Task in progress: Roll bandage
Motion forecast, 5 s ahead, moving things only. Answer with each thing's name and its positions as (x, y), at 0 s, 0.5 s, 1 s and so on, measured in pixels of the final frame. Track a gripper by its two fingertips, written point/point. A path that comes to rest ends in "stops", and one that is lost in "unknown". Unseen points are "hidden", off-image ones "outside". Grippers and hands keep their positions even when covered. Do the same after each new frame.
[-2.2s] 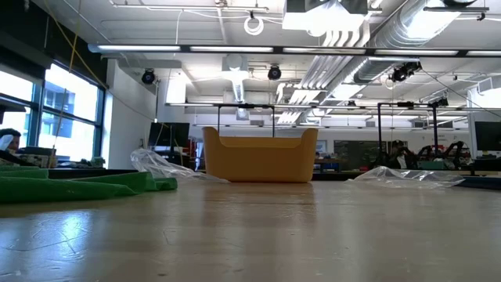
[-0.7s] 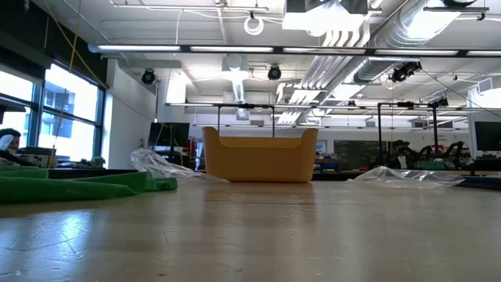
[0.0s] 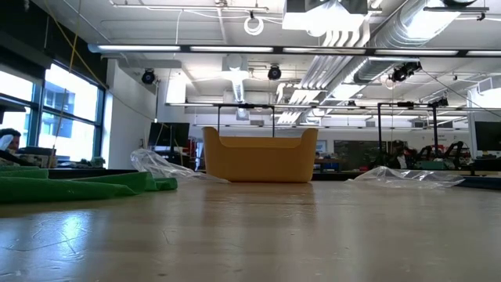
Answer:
blue bandage roll: hidden (415, 74) (427, 137) (408, 149) (401, 145) (402, 143) (403, 142) (425, 147) (427, 166) (360, 177) (320, 172)
robot's left gripper: outside outside outside outside outside outside outside outside (312, 66)/(317, 66) (294, 115)/(308, 121) (254, 99)/(272, 107)
robot's right gripper: outside outside outside outside/(499, 176) outside/(462, 184) (448, 176)/(432, 177) (480, 177)/(479, 177) outside outside outside outside

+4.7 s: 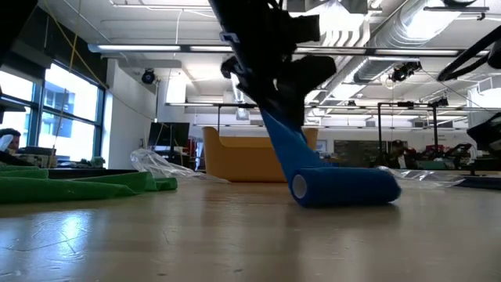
blue bandage roll: (329, 175) (314, 169) (298, 163) (295, 163) (369, 176) (429, 185) (436, 158) (416, 103) (396, 77) (395, 79) (377, 86)
robot's left gripper: (280, 116)/(298, 124) (257, 96)/(275, 103) (256, 90)/(275, 98) (256, 92)/(275, 99) (250, 92)/(269, 99) (246, 150)/(272, 157) (293, 96)/(332, 81) outside outside outside outside
robot's right gripper: outside outside (343, 156)/(332, 154) (331, 186)/(310, 177) (393, 208)/(389, 208) outside outside (491, 8)/(473, 21) outside outside outside

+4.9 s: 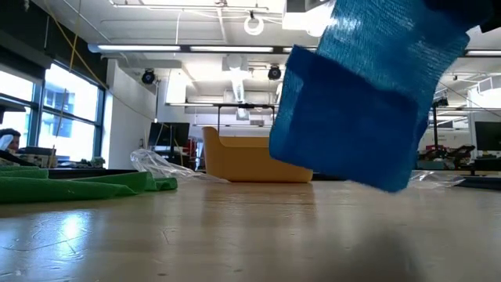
blue bandage roll: (380, 82) (364, 102) (309, 96) (300, 117) (392, 189) (403, 191) (413, 191) (415, 182) (404, 157) (385, 120) (344, 42)
robot's left gripper: outside outside outside (314, 91)/(315, 91) (370, 183)/(373, 183) (369, 185)/(373, 185) (377, 205)/(383, 204) (386, 200)/(392, 199) (365, 167)/(369, 165) (357, 144)/(360, 142) (296, 64)/(297, 64)
robot's right gripper: outside outside/(419, 20) (439, 11)/(411, 35) (409, 76)/(392, 88) (347, 155)/(322, 159) (301, 210)/(295, 206) (296, 121)/(296, 121) (287, 148)/(287, 148) (314, 9)/(314, 9) outside outside

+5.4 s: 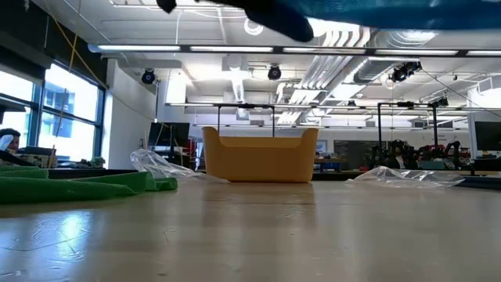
blue bandage roll: (344, 9) (354, 37) (342, 26) (339, 64) (410, 114) (423, 139) (431, 162) (428, 141) (415, 81) (403, 22) (428, 14)
robot's left gripper: (269, 13)/(269, 13) outside outside outside (376, 20)/(378, 18) (474, 156)/(480, 154) (473, 160)/(480, 158) (410, 133)/(413, 132) (482, 29)/(488, 24) outside outside
robot's right gripper: outside (362, 130)/(362, 130) outside/(451, 42) outside/(463, 100) (438, 138)/(418, 144) (316, 150)/(301, 153) (280, 216)/(278, 215) outside outside (342, 53)/(342, 53) outside

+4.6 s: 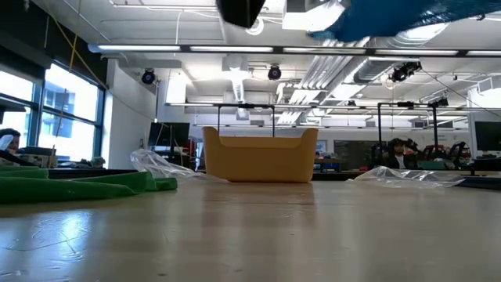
blue bandage roll: (399, 6) (438, 17) (362, 13) (362, 12) (427, 18) (414, 26) (395, 44) (381, 65) hidden hidden hidden
robot's left gripper: outside outside outside outside (397, 10)/(399, 8) (393, 12)/(395, 11) outside (361, 33)/(362, 32) outside outside outside
robot's right gripper: (336, 40)/(336, 40) outside outside (449, 56)/(449, 56) outside outside outside outside outside outside outside

